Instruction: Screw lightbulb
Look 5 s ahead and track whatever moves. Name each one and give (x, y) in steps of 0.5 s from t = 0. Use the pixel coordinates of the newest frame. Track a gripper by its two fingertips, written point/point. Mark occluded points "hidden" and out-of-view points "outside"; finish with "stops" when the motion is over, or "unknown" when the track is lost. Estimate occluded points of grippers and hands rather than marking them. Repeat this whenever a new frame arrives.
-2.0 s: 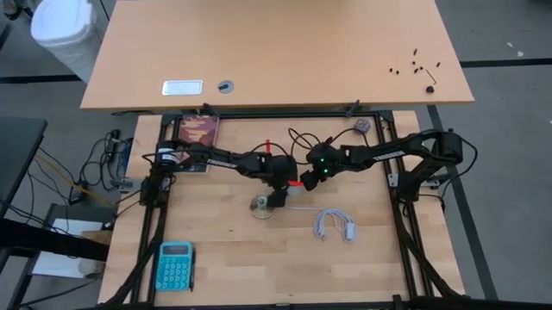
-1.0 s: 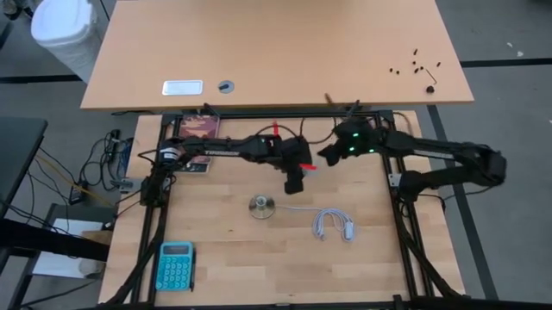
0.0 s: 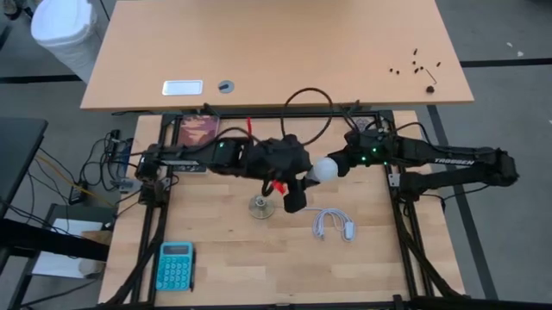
white light bulb: (323, 171) (319, 188) (303, 194) (286, 194) (278, 195) (271, 193) (266, 191) (260, 188) (260, 187) (262, 189) (264, 191)
robot's left gripper: (317, 172)/(319, 183) (318, 191)/(319, 203) (303, 194)/(305, 205) (286, 196)/(289, 205) (277, 197)/(280, 205) (269, 194)/(273, 202) (267, 192)/(270, 199) (259, 190)/(262, 197) (261, 189)/(264, 195) (264, 190)/(267, 197) (264, 191)/(266, 199)
robot's right gripper: (323, 159)/(326, 156) (316, 171)/(318, 168) (314, 178)/(316, 176) (307, 185)/(308, 181) (292, 198)/(293, 194) (282, 200)/(284, 196) (277, 198)/(278, 194) (276, 190)/(278, 185) (275, 183)/(278, 179) (276, 184)/(279, 179) (276, 190)/(278, 186)

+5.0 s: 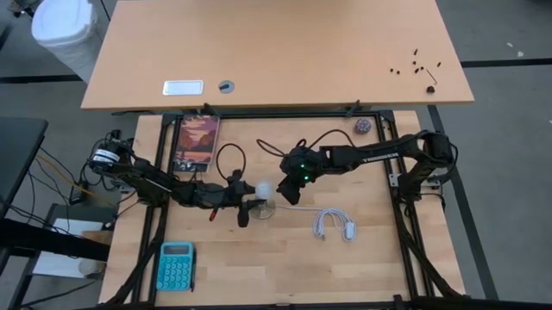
white light bulb: (264, 191) (265, 192) (264, 194) (263, 194) (263, 194) (262, 195) (261, 196) (261, 198) (260, 199) (260, 199) (267, 209)
robot's left gripper: (264, 191)/(266, 199) (266, 193)/(268, 201) (267, 194)/(268, 203) (265, 192)/(267, 200) (265, 193)/(267, 201) (265, 190)/(268, 202) (264, 192)/(267, 205) (265, 195)/(267, 208) stops

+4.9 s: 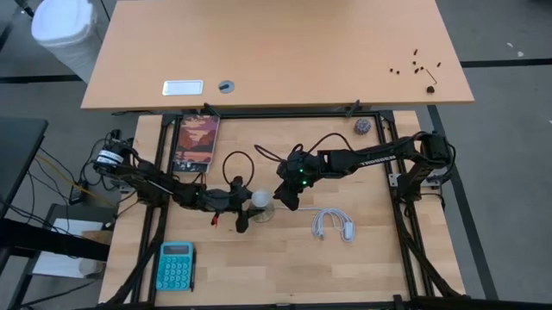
white light bulb: (260, 199) (286, 237) (322, 277) (360, 304) (367, 304) (367, 304) (367, 304) (367, 304) (367, 304) (367, 304) hidden
round metal lamp socket: (261, 209) (262, 206) (264, 201) (265, 195) (265, 195) (265, 195) (265, 195) hidden (265, 195) stops
robot's left gripper: (261, 197)/(264, 210) (259, 196)/(262, 211) (255, 188)/(260, 201) (262, 182)/(267, 193) (273, 167)/(277, 183) (279, 166)/(282, 184) (297, 199)/(293, 218) (313, 220)/(308, 238) (314, 229)/(307, 247) stops
robot's right gripper: (274, 198)/(275, 193) (274, 198)/(275, 193) (305, 230)/(305, 224) (345, 205)/(349, 203) (349, 211)/(350, 211) (341, 216)/(342, 216) (340, 233)/(340, 233) (363, 281)/(363, 279) outside/(374, 308) outside outside

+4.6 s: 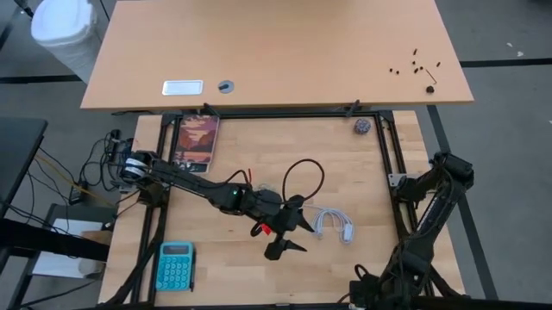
robot's left gripper: (314, 231)/(307, 250) (314, 229)/(308, 248) (315, 224)/(311, 243) (315, 221)/(311, 240) (313, 227)/(308, 245) (311, 231)/(306, 250) (311, 230)/(306, 249) (312, 227)/(307, 246) (313, 224)/(308, 242) (316, 212)/(313, 231) (318, 206)/(316, 224)
robot's right gripper: outside outside outside outside outside outside outside (370, 297)/(370, 297) (358, 253)/(358, 253) (351, 265)/(351, 264) (352, 267)/(353, 267)

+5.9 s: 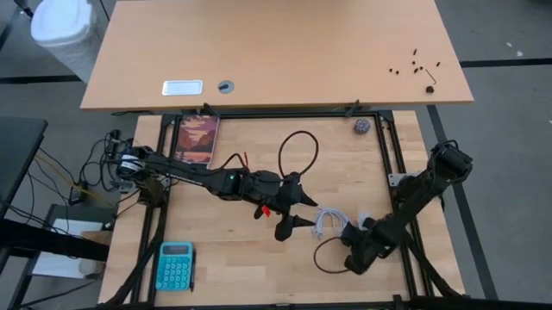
white light bulb: hidden hidden hidden hidden hidden hidden hidden hidden (346, 210) (345, 204) (338, 199)
coiled white cable with switch: (334, 221) (331, 200) (329, 190) (329, 190) (329, 189) (322, 180) stops
robot's left gripper: (317, 205)/(315, 223) (318, 200)/(317, 219) (321, 187)/(321, 206) (320, 189)/(319, 207) (319, 189)/(319, 208) (313, 180)/(315, 197) (316, 181)/(319, 198) (320, 193)/(323, 209) (317, 202)/(317, 218) (320, 203)/(319, 219) (319, 194)/(322, 210)
robot's right gripper: (352, 243)/(352, 243) (348, 220)/(348, 220) (370, 232)/(371, 232) (382, 238)/(382, 238) (368, 222)/(368, 222) (344, 204)/(344, 204) (349, 187)/(350, 186) (367, 205)/(372, 203) (354, 225)/(358, 224) (346, 219)/(349, 218) (357, 199)/(361, 200)

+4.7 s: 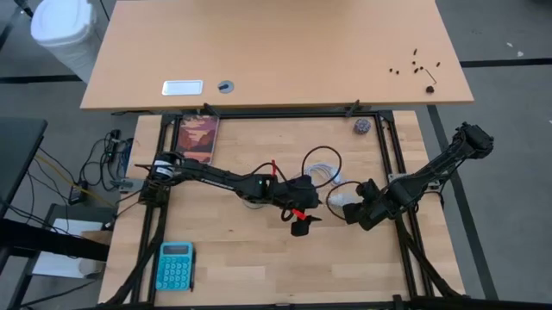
white light bulb: (344, 201) (334, 198) (325, 196) (321, 203) (318, 208) hidden hidden hidden hidden hidden (303, 208)
robot's left gripper: (322, 203)/(321, 219) (318, 194)/(322, 209) (316, 201)/(318, 216) (309, 206)/(311, 221) (309, 210)/(310, 225) (310, 211)/(311, 226) (305, 205)/(306, 220) (302, 205)/(299, 220) (298, 196)/(299, 214) (301, 198)/(303, 217) (300, 200)/(304, 217)
robot's right gripper: (358, 214)/(362, 214) (354, 190)/(358, 190) (336, 193)/(337, 193) (321, 193)/(322, 193) (335, 202)/(337, 201) (333, 210)/(334, 210) (319, 215)/(320, 214) (320, 215)/(321, 215) (321, 214)/(323, 214) (317, 217)/(321, 217) (323, 217)/(327, 215)

